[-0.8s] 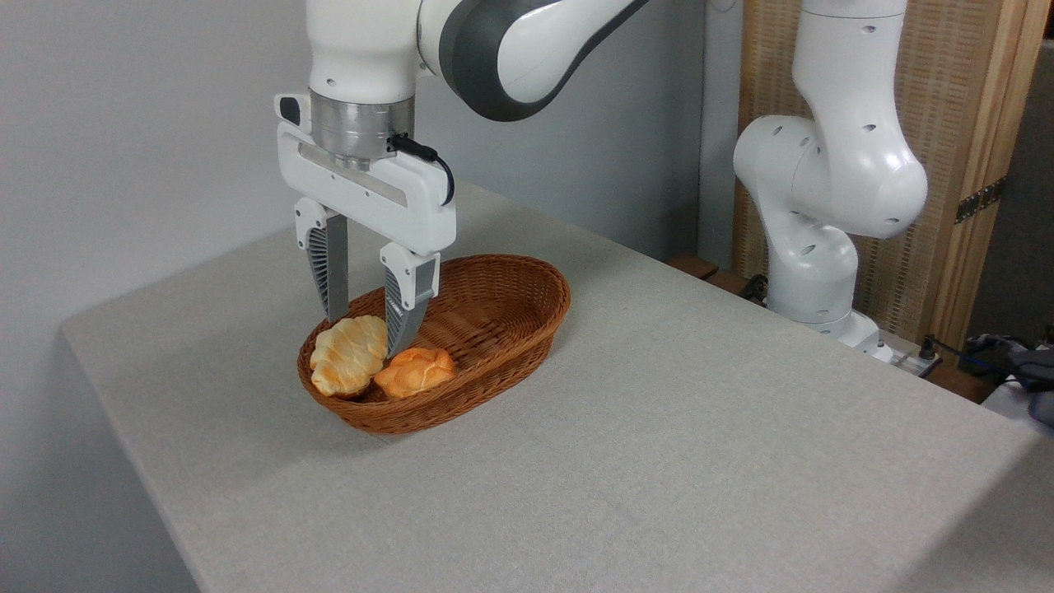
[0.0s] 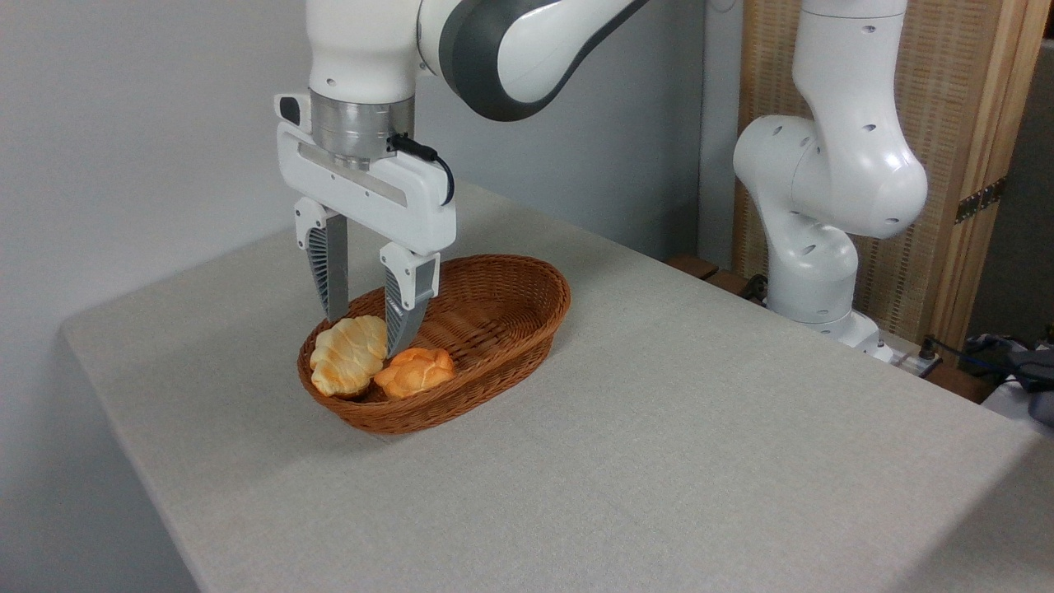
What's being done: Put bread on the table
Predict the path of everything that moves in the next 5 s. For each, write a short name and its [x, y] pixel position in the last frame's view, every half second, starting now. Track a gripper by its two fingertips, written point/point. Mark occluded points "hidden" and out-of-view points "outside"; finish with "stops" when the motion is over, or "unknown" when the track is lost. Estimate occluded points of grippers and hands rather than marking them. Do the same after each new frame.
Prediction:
pale yellow croissant: [349, 356] [349, 356] [349, 356] [349, 356] [351, 357] [357, 360] [362, 362] [367, 365] [371, 364] [376, 364] [405, 391]
robot gripper: [334, 324]/[392, 357] [323, 322]/[386, 353] [312, 320]/[381, 349] [309, 329]/[378, 353] [315, 339]/[378, 359] [328, 344]/[381, 361] [341, 348]/[384, 364] [351, 350]/[383, 364] [354, 348]/[377, 357] [358, 348]/[376, 356] [383, 373]/[403, 382]

